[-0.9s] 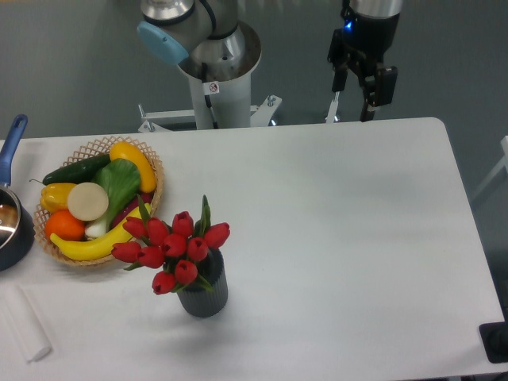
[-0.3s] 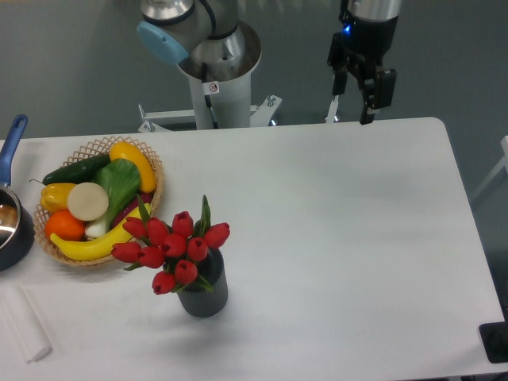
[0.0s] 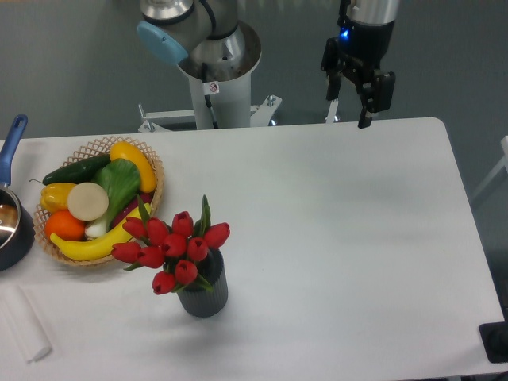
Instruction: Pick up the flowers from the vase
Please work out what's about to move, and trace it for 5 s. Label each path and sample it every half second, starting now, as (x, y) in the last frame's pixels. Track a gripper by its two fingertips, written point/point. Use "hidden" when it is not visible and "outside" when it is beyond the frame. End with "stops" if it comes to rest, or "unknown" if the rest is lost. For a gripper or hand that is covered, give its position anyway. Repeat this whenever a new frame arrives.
gripper: (361, 126)/(331, 100) (346, 140)/(304, 118) (331, 170)/(282, 152) (287, 209)/(243, 185) (262, 230)/(221, 201) (239, 246)/(202, 214) (225, 256)/(193, 222) (210, 270)/(180, 233) (207, 271)/(175, 235) (203, 276)/(172, 240) (192, 271)/(176, 253)

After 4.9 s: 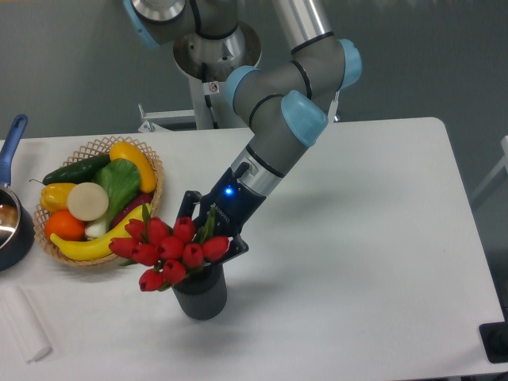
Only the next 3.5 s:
red tulip bouquet: (171, 252) (172, 252) (179, 246) (194, 225) (203, 204) (218, 184) (267, 173) (325, 177)
gripper: (193, 272)/(176, 251) (191, 267)/(180, 255) (196, 265)/(182, 252) (207, 251)/(191, 238) (201, 232)/(184, 219) (222, 222)/(203, 207) (264, 213)/(243, 199) (334, 215)/(312, 204)

